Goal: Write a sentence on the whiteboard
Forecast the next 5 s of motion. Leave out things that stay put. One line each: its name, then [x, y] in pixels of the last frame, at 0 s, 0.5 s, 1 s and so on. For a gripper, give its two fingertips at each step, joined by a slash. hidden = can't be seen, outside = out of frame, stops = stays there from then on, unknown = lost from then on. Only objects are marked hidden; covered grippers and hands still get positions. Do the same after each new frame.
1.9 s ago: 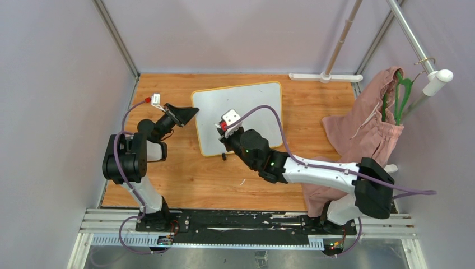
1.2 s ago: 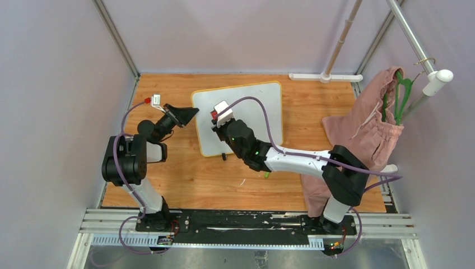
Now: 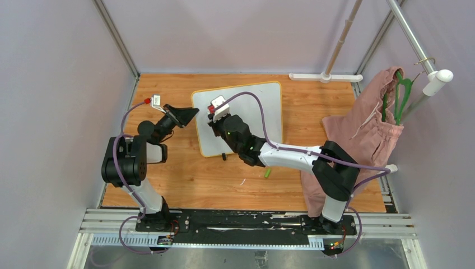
white marker with green tip: [214, 121] [216, 123] [220, 122] [222, 121] [222, 119] [221, 119] [221, 119] [220, 123] [221, 127] [222, 126] [226, 119]
robot's right gripper: [210, 115]/[212, 114] [211, 117]/[213, 116] [215, 119]/[217, 118] [218, 114]/[220, 113] [217, 113]/[219, 112] [217, 115]/[218, 114] [215, 116]/[217, 115] [215, 120]/[217, 119] [217, 125]/[219, 124] [218, 126]/[219, 125] [223, 115]/[225, 114]

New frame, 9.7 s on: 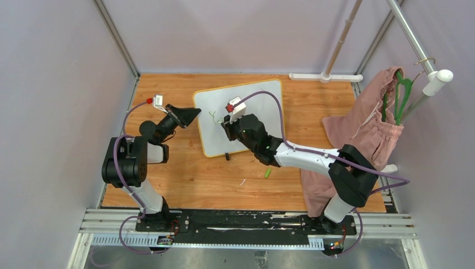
white marker with green tip: [227, 125] [232, 122] [236, 119] [235, 121] [235, 121] [235, 124] [238, 124] [241, 125] [241, 120] [243, 118] [256, 120]
robot's right gripper: [223, 122]/[224, 121] [229, 115]/[231, 114] [232, 116]/[234, 115] [231, 118]/[232, 118] [230, 117]/[231, 116] [231, 122]/[232, 121] [235, 124]/[236, 123] [237, 123]/[239, 122] [236, 116]/[238, 116] [238, 115]/[240, 115] [254, 116]/[256, 115]

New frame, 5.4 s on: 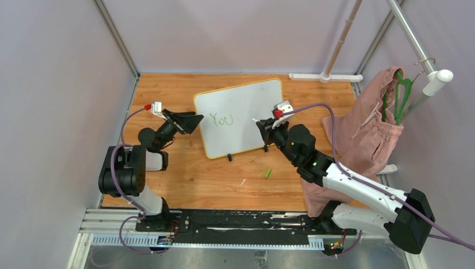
white marker with green tip: [260, 123] [266, 124] [268, 126] [269, 129] [272, 131] [271, 129] [269, 126] [266, 124] [262, 123] [255, 125] [251, 124]
robot's left gripper: [194, 112]/[202, 114] [172, 101]/[181, 97] [161, 90]/[175, 78] [199, 65]/[215, 65] [202, 70]/[219, 77] [217, 77]/[229, 84] [222, 84]/[231, 89] [227, 89]/[232, 92] [231, 92]/[233, 93] stops
robot's right gripper: [258, 121]/[260, 120] [262, 123]/[264, 122] [265, 125]/[266, 124] [267, 128]/[269, 126] [271, 129]/[273, 128] [271, 127]/[273, 126] [267, 124]/[269, 123] [266, 123]/[267, 122] [260, 121]/[261, 119] [252, 125]/[254, 124] [248, 122]/[250, 121]

